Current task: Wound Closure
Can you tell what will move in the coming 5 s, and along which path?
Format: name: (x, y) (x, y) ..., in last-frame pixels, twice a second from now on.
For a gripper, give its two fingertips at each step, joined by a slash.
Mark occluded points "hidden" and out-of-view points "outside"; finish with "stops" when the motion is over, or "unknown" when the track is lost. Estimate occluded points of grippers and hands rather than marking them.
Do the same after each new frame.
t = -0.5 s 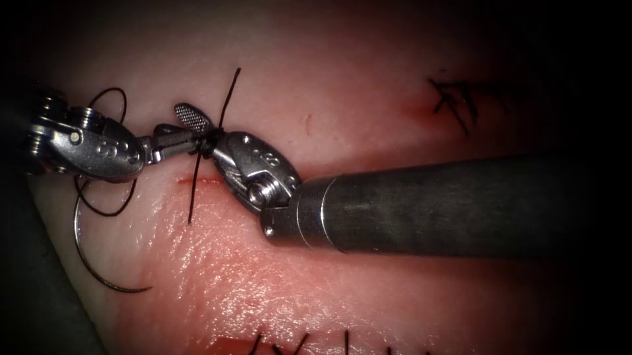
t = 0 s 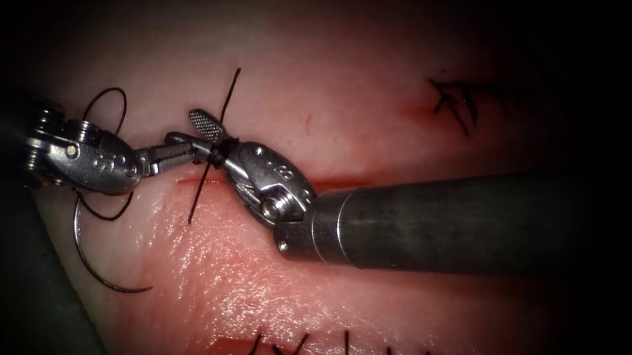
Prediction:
black suture thread: (156, 157) (158, 155) (160, 153) (156, 152) (149, 152) (150, 146) (161, 131) (168, 123) (173, 116) (174, 112) (176, 107)
left gripper: (197, 145)/(199, 155) (201, 144)/(203, 155) (205, 143)/(207, 155) (209, 137)/(211, 149) (180, 132)/(182, 142) (170, 102)/(171, 110) (193, 48)/(194, 57) outside outside outside outside
right gripper: (192, 111)/(167, 137) (214, 98)/(184, 119) (237, 84)/(200, 100) (225, 73)/(186, 90) (206, 83)/(185, 93) (195, 107)/(187, 113) (195, 147)/(188, 154) (193, 194)/(186, 202) (190, 232)/(182, 241) (182, 239)/(174, 247) (174, 245)/(166, 252)

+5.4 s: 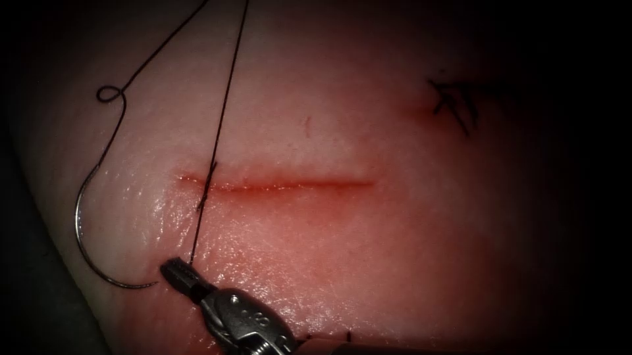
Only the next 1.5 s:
right gripper: (169, 259)/(161, 267) (171, 261)/(162, 269) (173, 268)/(159, 281) (175, 277)/(140, 315)

